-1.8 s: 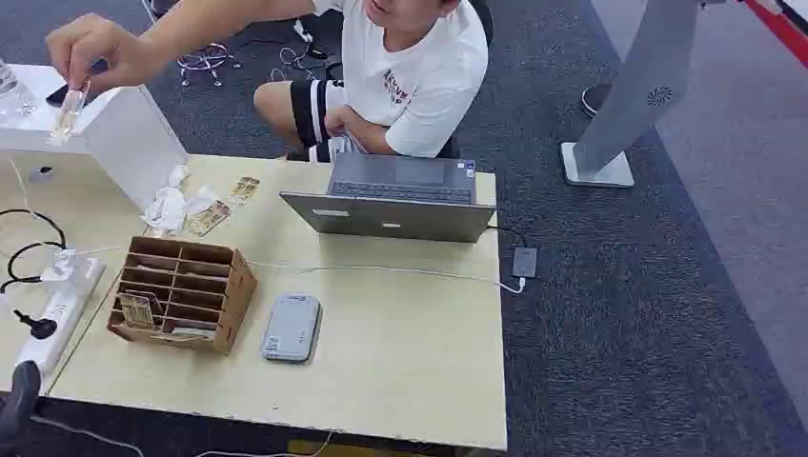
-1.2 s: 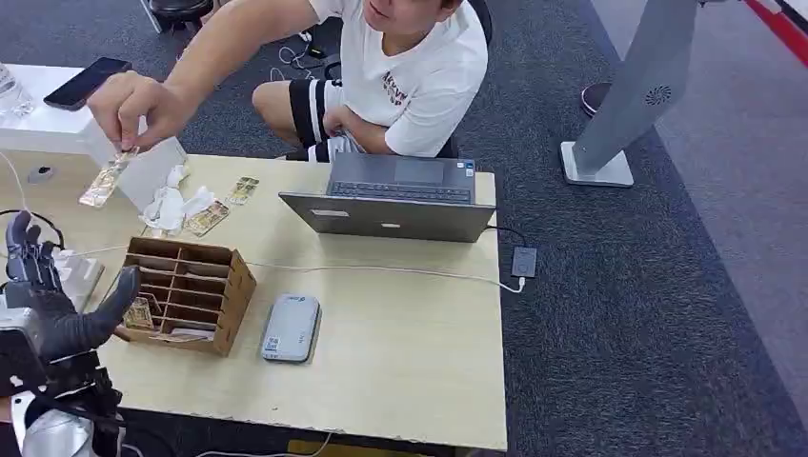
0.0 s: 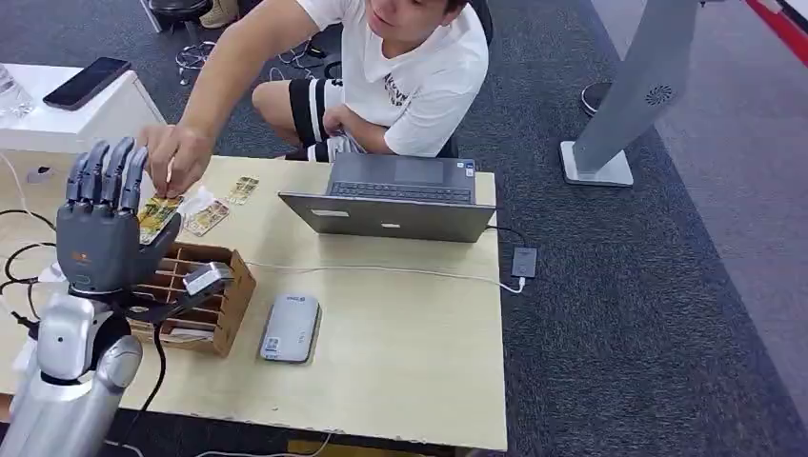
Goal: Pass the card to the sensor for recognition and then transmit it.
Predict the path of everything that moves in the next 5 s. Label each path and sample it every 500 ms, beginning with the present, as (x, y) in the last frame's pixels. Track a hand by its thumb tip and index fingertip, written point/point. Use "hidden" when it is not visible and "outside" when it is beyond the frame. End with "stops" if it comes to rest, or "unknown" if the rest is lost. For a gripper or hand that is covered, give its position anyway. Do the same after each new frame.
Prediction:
gold printed card: (157, 218) (162, 202) (212, 230) (263, 259) (287, 281) (287, 299) (285, 308) (287, 279) (250, 166) (229, 128) (219, 130)
robot hand: (174, 218)/(143, 150) (169, 202)/(168, 192) (217, 232)/(217, 221) (264, 262)/(266, 251) (287, 285)/(288, 273) (286, 303)/(289, 292) (283, 312)/(288, 301) (288, 284)/(291, 273) (251, 171)/(246, 160) (228, 136)/(222, 102) (213, 149)/(206, 91)
human hand on the left: (178, 191)/(170, 197) (189, 184)/(182, 191) (256, 131)/(247, 132) (323, 77)/(312, 74) (371, 61)/(355, 51) (385, 64)/(366, 53) (383, 64)/(362, 54) (349, 36)/(327, 26) (287, 81)/(287, 92) (243, 102)/(250, 116) (218, 119)/(221, 129)
human hand on the right: (327, 116)/(332, 131) (324, 116)/(331, 131) (335, 115)/(339, 129) (346, 113)/(347, 127) (389, 124)/(383, 136) (410, 131)/(400, 143) (384, 120)/(378, 133) (337, 105)/(335, 119) (309, 104)/(308, 120) (298, 110)/(299, 128) (292, 117)/(295, 135)

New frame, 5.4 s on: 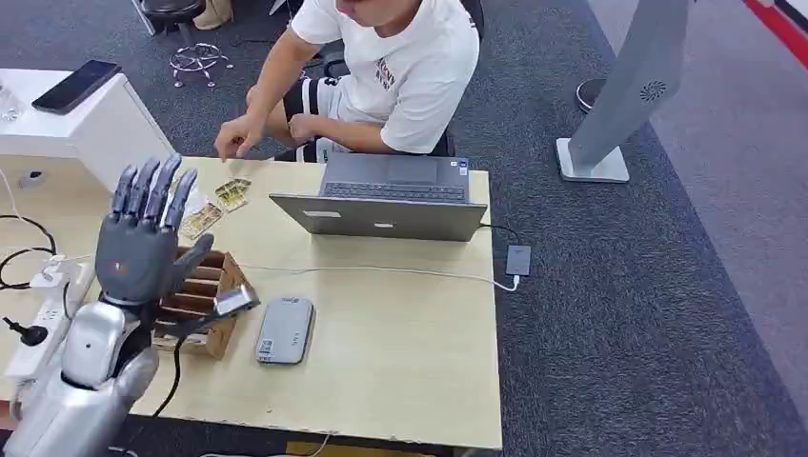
gold printed card: (178, 337) (178, 337) (178, 337) (178, 337) (178, 337) (178, 338) (178, 339) (178, 342) (188, 322) (215, 266) (215, 137)
robot hand: (207, 239)/(192, 173) (182, 348)/(162, 293) (173, 371)/(170, 290) (169, 363)/(173, 284) (170, 360)/(173, 289) (168, 358)/(172, 307) (166, 356)/(171, 325) (167, 349)/(171, 331) (177, 321)/(178, 305) (194, 270)/(191, 258) (198, 141)/(197, 126)
human hand on the left: (240, 154)/(223, 159) outside outside outside outside outside outside outside outside (249, 88)/(251, 98) (239, 109)/(238, 122)
human hand on the right: (294, 121)/(297, 138) (303, 122)/(304, 140) (301, 121)/(302, 138) (310, 120)/(308, 138) (314, 117)/(309, 135) stops

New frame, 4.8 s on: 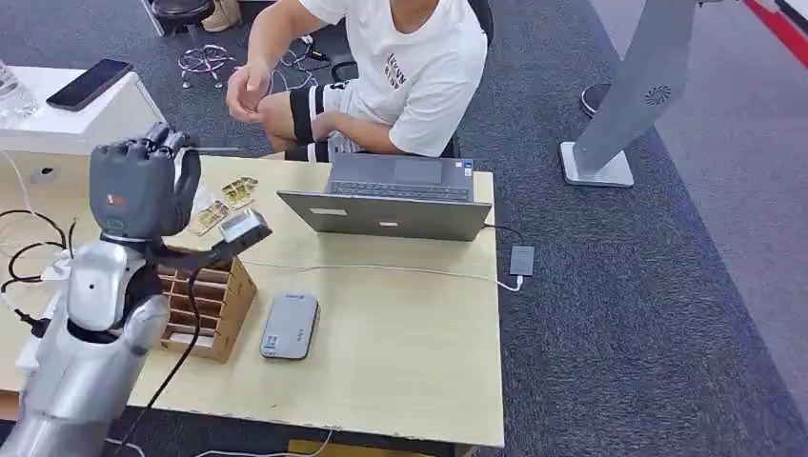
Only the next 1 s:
gold printed card: (212, 149) (220, 119) (220, 125)
robot hand: (191, 153)/(189, 139) (208, 122)/(208, 107) (218, 133)/(215, 116)
human hand on the left: (249, 105)/(252, 120) (225, 116)/(217, 126) (227, 120)/(220, 129)

